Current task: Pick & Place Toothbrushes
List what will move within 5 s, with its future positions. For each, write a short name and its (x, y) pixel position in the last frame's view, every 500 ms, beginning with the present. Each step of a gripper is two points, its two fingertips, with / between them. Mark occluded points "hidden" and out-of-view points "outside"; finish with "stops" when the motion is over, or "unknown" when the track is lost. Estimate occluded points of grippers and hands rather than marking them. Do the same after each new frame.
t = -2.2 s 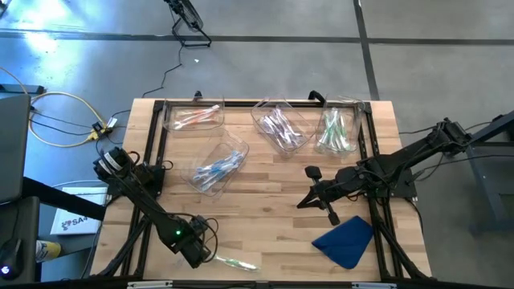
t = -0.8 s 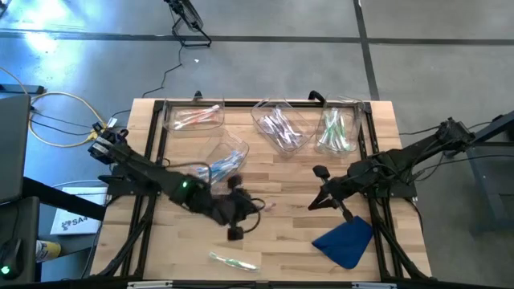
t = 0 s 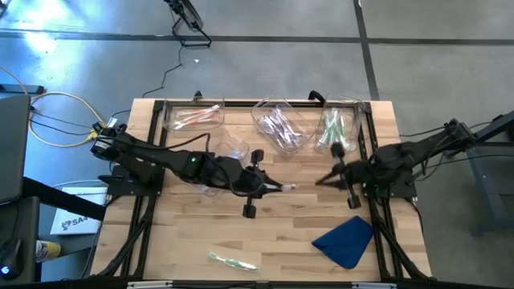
wrapped purple toothbrush: (281, 189) (289, 176) (291, 172) (292, 172) (291, 172) (291, 172) (295, 163) (294, 136) (283, 120) (273, 119) (268, 121)
robot's left gripper: (283, 187)/(283, 189) (290, 174)/(290, 176) (293, 170)/(293, 172) (293, 171)/(293, 173) (293, 171)/(293, 173) (293, 170)/(293, 174) (281, 157)/(280, 171) (275, 158)/(272, 171) (260, 155)/(259, 168) (259, 157)/(258, 170) (258, 158)/(257, 171)
robot's right gripper: (315, 186)/(315, 185) (309, 176)/(308, 172) (297, 176)/(296, 161) (295, 176)/(293, 165) (290, 175)/(289, 169) (291, 173)/(290, 170) (299, 164)/(299, 161) (291, 135)/(292, 133) (281, 114)/(282, 112) (279, 112)/(282, 110) (279, 113)/(285, 105)

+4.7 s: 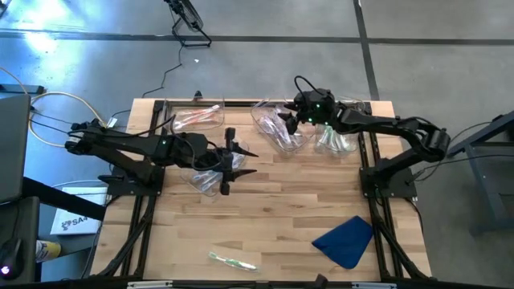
robot's left gripper: (259, 156)/(257, 169) (257, 158)/(256, 171) (255, 163)/(254, 176) (255, 182)/(253, 195) (255, 192)/(253, 204) (254, 198)/(252, 211) (263, 207)/(260, 219) (263, 209)/(261, 221) (272, 204)/(269, 216) (259, 221)/(254, 233) (247, 249)/(244, 257)
robot's right gripper: (278, 114)/(284, 107) (285, 112)/(287, 106) (307, 131)/(307, 131) (312, 157)/(312, 157) (304, 184)/(304, 184) (309, 199)/(309, 199) (319, 209)/(319, 209) stops

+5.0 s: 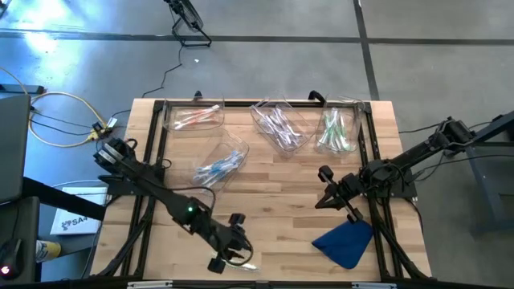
wrapped green toothbrush: (234, 262) (234, 262) (234, 262) (234, 262) (234, 262) (234, 262) (234, 262) (234, 262) (235, 262) (249, 245) (273, 217)
robot's left gripper: (247, 249)/(244, 257) (259, 259)/(257, 265) (253, 258)/(252, 260) (239, 253)/(238, 254) (224, 260)/(224, 261) (217, 264)/(217, 264) (219, 258)/(215, 266) (222, 257)/(219, 265) (220, 258)/(220, 259) (219, 242)/(219, 242) (252, 221)/(252, 221)
robot's right gripper: (316, 207)/(315, 206) (316, 206)/(315, 206) (314, 208)/(314, 208) (313, 209)/(313, 209) (312, 208)/(312, 208) (312, 208)/(311, 208) (311, 208)/(311, 208) (311, 208)/(311, 208) (311, 208)/(311, 208) (334, 220)/(334, 220) (339, 217)/(339, 217)

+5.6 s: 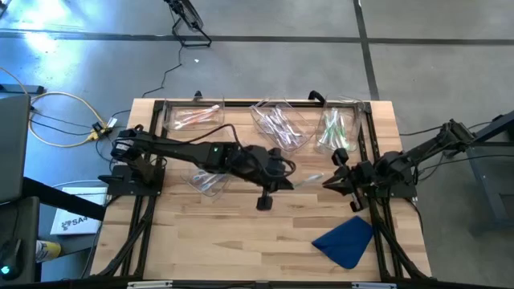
wrapped green toothbrush: (301, 184) (301, 184) (301, 184) (301, 184) (301, 184) (301, 184) (298, 179) (301, 169) (313, 150) (323, 135) (329, 127)
robot's left gripper: (293, 189)/(293, 189) (293, 189)/(293, 189) (292, 189)/(292, 189) (292, 189)/(292, 189) (292, 189)/(292, 190) (293, 182)/(291, 192) (293, 182)/(292, 192) (294, 174)/(292, 185) (289, 164)/(287, 175) (276, 182)/(273, 193) (261, 185)/(260, 196)
robot's right gripper: (324, 185)/(323, 184) (313, 184)/(311, 173) (306, 187)/(302, 176) (304, 183)/(302, 179) (303, 181)/(303, 180) (303, 182)/(303, 180) (301, 180)/(301, 178) (297, 169)/(297, 168) (308, 157)/(308, 156) (324, 131)/(325, 130) (335, 116)/(335, 116)

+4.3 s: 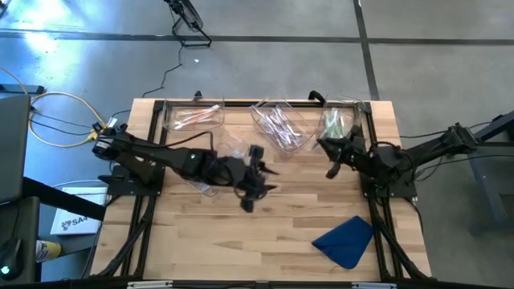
wrapped green toothbrush: (320, 138) (326, 130) (331, 123) (328, 120) stops
robot's left gripper: (282, 172)/(280, 183) (268, 181)/(267, 192) (260, 186)/(258, 197) (260, 186)/(259, 197) (261, 186)/(260, 197) (261, 186)/(260, 197) (262, 186)/(260, 197) (265, 186)/(264, 196) (269, 187)/(268, 198) (274, 183)/(273, 195) (284, 160)/(283, 167)
robot's right gripper: (317, 140)/(318, 139) (332, 121)/(333, 121) (337, 113)/(338, 113) (336, 114)/(343, 113) (337, 110)/(346, 108) (329, 115)/(333, 112) (322, 129)/(322, 129) (316, 138)/(316, 138) (308, 156)/(308, 155) (309, 164)/(308, 164) (309, 166)/(309, 166)

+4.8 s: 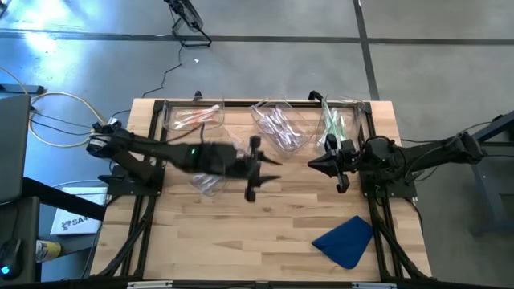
robot's left gripper: (282, 165)/(281, 176) (284, 162)/(283, 163) (265, 162)/(264, 162) (226, 163)/(226, 163) (204, 157)/(204, 157) (196, 159)/(196, 159) (201, 165)/(201, 165) stops
robot's right gripper: (308, 163)/(308, 163) (309, 166)/(309, 166) (309, 166)/(309, 165) (309, 166)/(308, 165) (308, 167)/(308, 167) (308, 167)/(308, 167) (311, 162)/(311, 162) (329, 154)/(329, 154) (351, 148)/(351, 148) (347, 155)/(347, 155) (327, 168)/(327, 167)

